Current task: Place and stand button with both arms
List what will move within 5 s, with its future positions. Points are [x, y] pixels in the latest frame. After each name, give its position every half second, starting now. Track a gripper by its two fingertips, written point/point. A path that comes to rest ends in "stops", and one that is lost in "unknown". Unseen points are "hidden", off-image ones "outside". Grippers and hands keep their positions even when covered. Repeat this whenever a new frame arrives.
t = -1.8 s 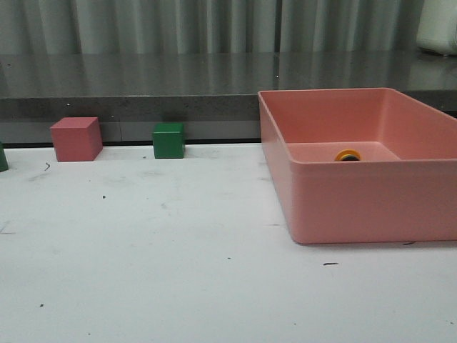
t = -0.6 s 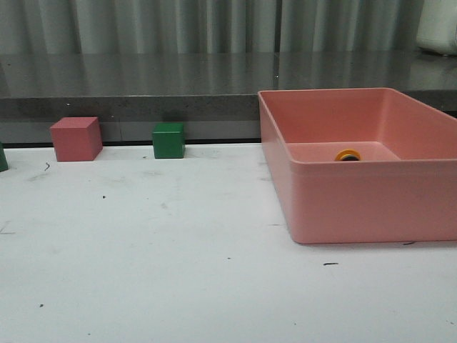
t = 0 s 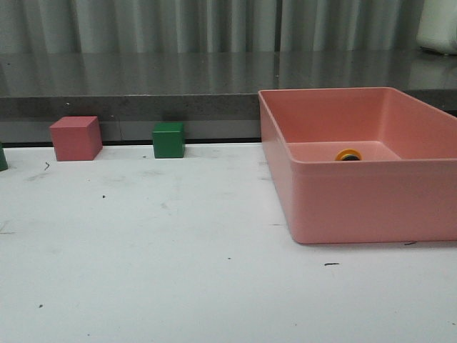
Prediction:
yellow-capped push button: [351, 175] [351, 175] [351, 175] [352, 175] [354, 175] [356, 176] [360, 175] [350, 62] [176, 71] [134, 191] [138, 202]
robot's right gripper: outside outside outside outside [359, 98]/[407, 105] [333, 164]/[375, 170] [342, 172]/[368, 176] [322, 59]/[349, 64] [148, 60]/[182, 70] [110, 180]/[143, 185] [123, 209]/[154, 214]

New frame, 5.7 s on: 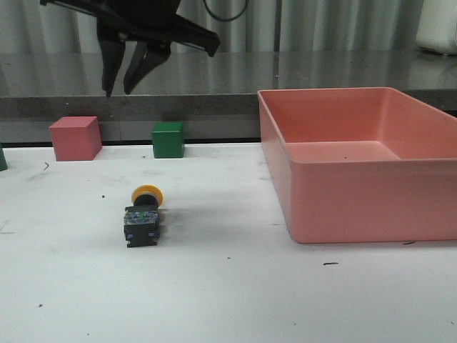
yellow-capped push button: [144, 217] [144, 217] [144, 217] [144, 217] [144, 217] [144, 217] [144, 217] [144, 217] [143, 217] [137, 204] [131, 150]
robot's left gripper: outside outside outside outside outside outside [53, 118]/[113, 105] [113, 186]/[168, 179] [119, 226]/[163, 224] [127, 226]/[155, 225] [124, 146]/[148, 146]
robot's right gripper: [106, 84]/[123, 88] [204, 33]/[204, 33] outside outside outside stops

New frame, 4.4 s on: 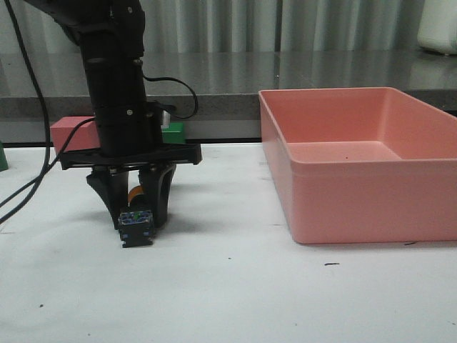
yellow-capped push button: [138, 217] [132, 150] [124, 150] [126, 169] [131, 183] [131, 183] [126, 191] stops
robot's left gripper: [127, 226]/[155, 225] [129, 157]/[154, 157] [122, 155]/[145, 157] [129, 171]/[149, 178] [135, 185]/[154, 193] [134, 184]/[156, 192] [129, 164]/[162, 176] [101, 83]/[140, 93] [37, 45]/[43, 45] outside outside

